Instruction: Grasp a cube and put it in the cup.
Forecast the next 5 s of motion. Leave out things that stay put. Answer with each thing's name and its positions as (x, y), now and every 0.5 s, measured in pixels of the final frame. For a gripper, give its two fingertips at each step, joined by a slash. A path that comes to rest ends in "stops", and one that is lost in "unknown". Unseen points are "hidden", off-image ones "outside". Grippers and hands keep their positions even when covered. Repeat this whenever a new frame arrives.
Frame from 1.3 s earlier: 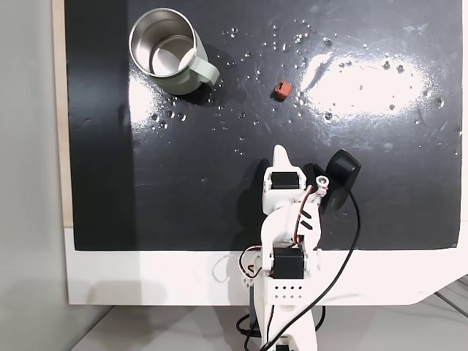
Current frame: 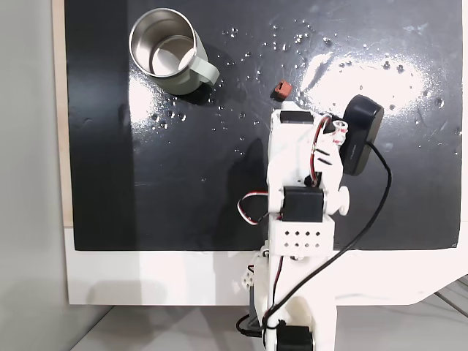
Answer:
gripper: (287, 110)/(287, 109) (292, 85)/(292, 85) (285, 86)/(285, 86) (285, 92)/(304, 65) (283, 96)/(303, 65) (282, 105)/(301, 76) (280, 100)/(293, 80) (281, 99)/(285, 92) (280, 81)/(285, 71) (259, 59)/(263, 48) (175, 32)/(174, 22)

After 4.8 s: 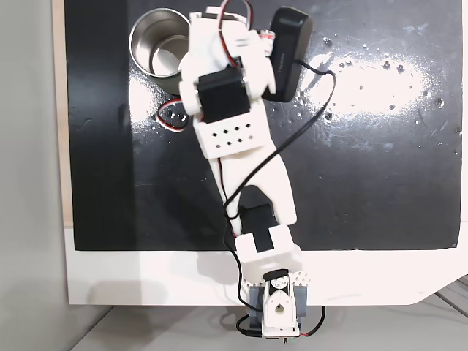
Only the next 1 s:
gripper: (214, 37)/(215, 26) (160, 37)/(158, 27) (159, 42)/(150, 8)

